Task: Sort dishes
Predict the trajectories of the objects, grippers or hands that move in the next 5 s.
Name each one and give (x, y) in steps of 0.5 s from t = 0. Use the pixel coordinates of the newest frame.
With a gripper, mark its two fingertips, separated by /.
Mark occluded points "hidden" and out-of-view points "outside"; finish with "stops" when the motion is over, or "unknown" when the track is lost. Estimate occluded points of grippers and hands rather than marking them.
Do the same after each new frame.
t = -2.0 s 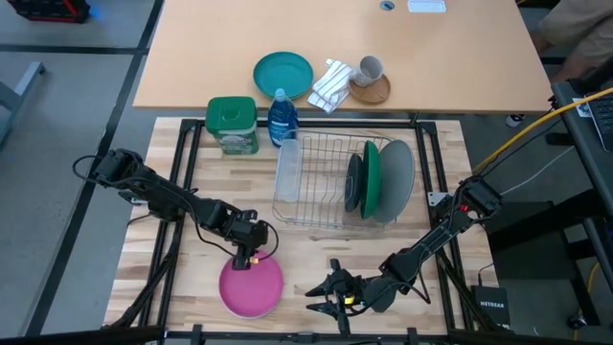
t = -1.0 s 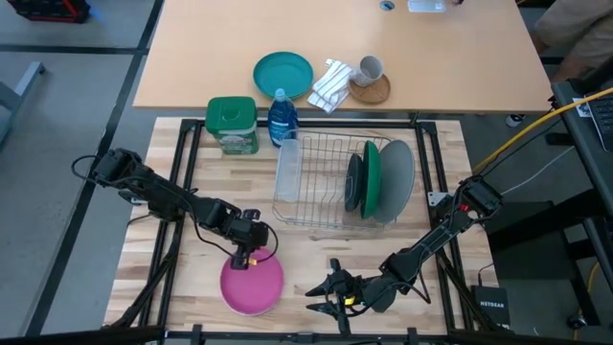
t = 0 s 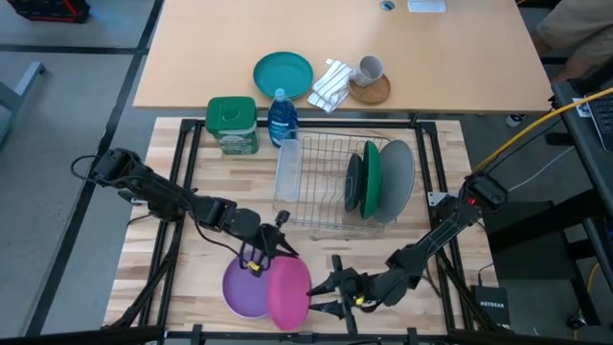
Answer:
pink plate: (288, 292) (298, 271) (312, 239) (326, 207) (335, 192) (341, 187) (344, 185) stops
robot's left gripper: (299, 256)/(299, 256) (303, 232)/(303, 232) (310, 191)/(310, 191) (317, 164)/(317, 164) (340, 152)/(340, 152) (347, 146)/(347, 146) (351, 154)/(351, 154) stops
robot's right gripper: (308, 304)/(306, 292) (333, 270)/(332, 256) (350, 228)/(349, 215) (349, 211)/(347, 199) (371, 209)/(368, 198) (374, 209)/(371, 198) stops

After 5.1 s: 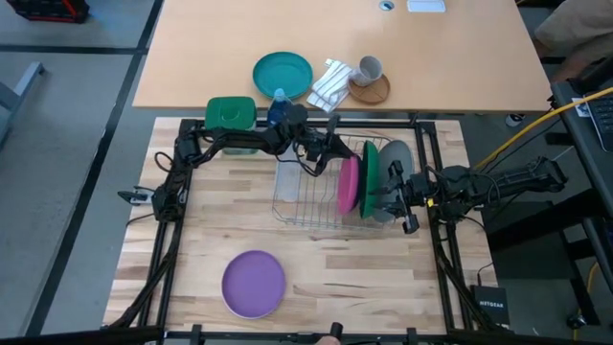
pink plate: (348, 185) (351, 184) (351, 188) (351, 190) (351, 190) (351, 190) (350, 191) (349, 194) stops
robot's left gripper: (355, 158)/(355, 158) (355, 155)/(355, 155) (357, 160)/(357, 160) (358, 160)/(358, 160) (358, 159)/(358, 159) (358, 158)/(358, 158) (358, 161)/(358, 161) (358, 164)/(358, 164) (357, 169)/(357, 169) stops
robot's right gripper: (372, 204)/(369, 193) (372, 204)/(369, 193) (372, 204)/(369, 193) (371, 205)/(369, 194) (363, 185)/(364, 176) (361, 175)/(364, 168) (356, 177)/(360, 170) (356, 177)/(360, 170) (356, 182)/(359, 174) (358, 184)/(361, 175) (359, 188)/(362, 180)

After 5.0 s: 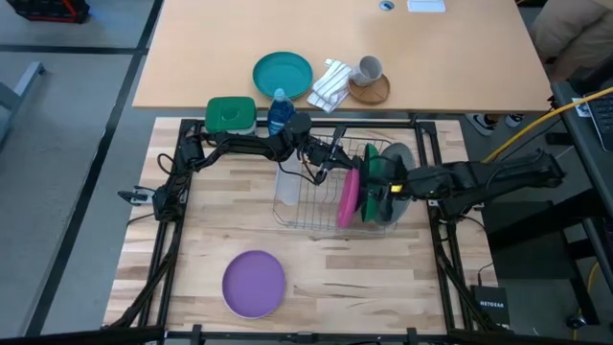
pink plate: (349, 197) (343, 197) (347, 198) (347, 198) (348, 197) (352, 197) (361, 203) (361, 205) (362, 204) (360, 199) (352, 197)
wire dish rack: (336, 182) (336, 182) (336, 182) (336, 183) (337, 187) (339, 191) (345, 192) stops
small dark plate: (355, 186) (355, 186) (355, 186) (356, 186) (357, 189) (360, 192) (368, 196) (370, 196) (370, 196) (369, 196) (365, 194)
green plate: (371, 183) (371, 183) (371, 183) (372, 184) (371, 186) (372, 189) (380, 190) stops
large gray plate: (394, 184) (394, 184) (394, 184) (394, 184) (394, 187) (396, 189) (404, 190) stops

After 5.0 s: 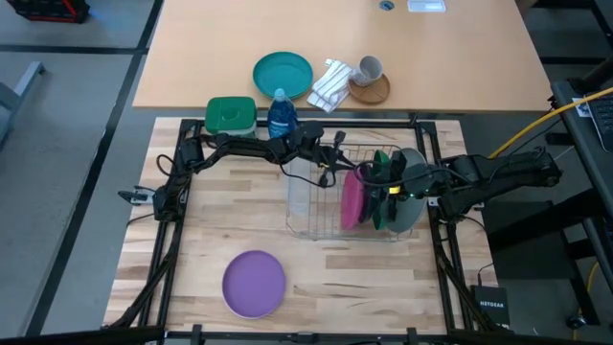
purple plate: (254, 284) (254, 284) (254, 284) (254, 284) (254, 284) (254, 284) (253, 284) (252, 287) (252, 284) (262, 279) (288, 265)
robot's left gripper: (358, 170)/(358, 170) (359, 168)/(356, 174) (351, 163)/(349, 170) (319, 178)/(316, 185) (274, 234)/(270, 240) (277, 246)/(272, 253) (272, 255)/(266, 261) (271, 255)/(266, 261) (269, 256)/(269, 257) (282, 250)/(282, 250) (298, 237)/(298, 237)
robot's right gripper: (362, 190)/(365, 181) (362, 190)/(364, 181) (362, 190)/(364, 181) (357, 197)/(358, 187) (347, 228)/(347, 219) (339, 254)/(337, 244) (342, 262)/(341, 251) stops

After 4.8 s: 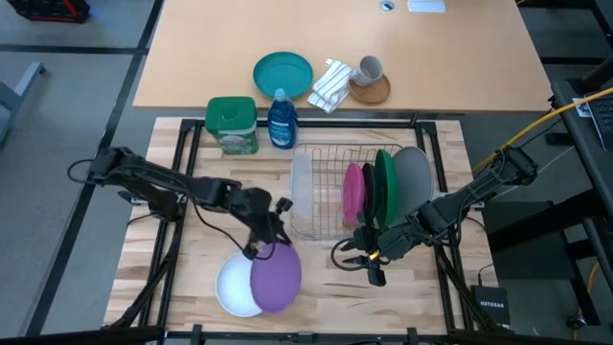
purple plate: (275, 276) (308, 247) (337, 209) (351, 192) (351, 190) (351, 191) (349, 193) stops
robot's left gripper: (291, 244)/(291, 244) (311, 209)/(311, 209) (330, 172)/(330, 172) (345, 156)/(345, 156) (344, 154)/(344, 154) (352, 161)/(352, 161) (351, 164)/(351, 164) (347, 173)/(347, 173) stops
robot's right gripper: (342, 262)/(341, 251) (347, 249)/(346, 238) (370, 222)/(369, 210) (374, 221)/(373, 209) (370, 220)/(370, 208) (370, 220)/(370, 208) (370, 218)/(370, 207) (370, 218)/(370, 207) (369, 212)/(370, 200) stops

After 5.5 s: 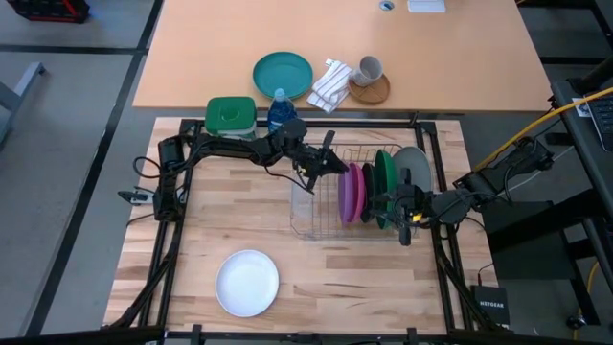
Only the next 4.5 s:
robot's left gripper: (349, 171)/(348, 173) (351, 171)/(348, 177) (351, 179)/(348, 186) (350, 173)/(347, 180) (348, 174)/(346, 181) (346, 172)/(345, 178) (346, 165)/(345, 172) (336, 164)/(335, 171) (307, 202)/(305, 208) (273, 239)/(269, 245)
robot's right gripper: (369, 211)/(370, 200) (369, 211)/(370, 200) (369, 212)/(370, 200) (369, 213)/(370, 202) (369, 221)/(369, 210) (365, 228)/(365, 217) (355, 222)/(357, 212) (354, 232)/(355, 221) (347, 252)/(347, 242) (351, 272)/(347, 261)

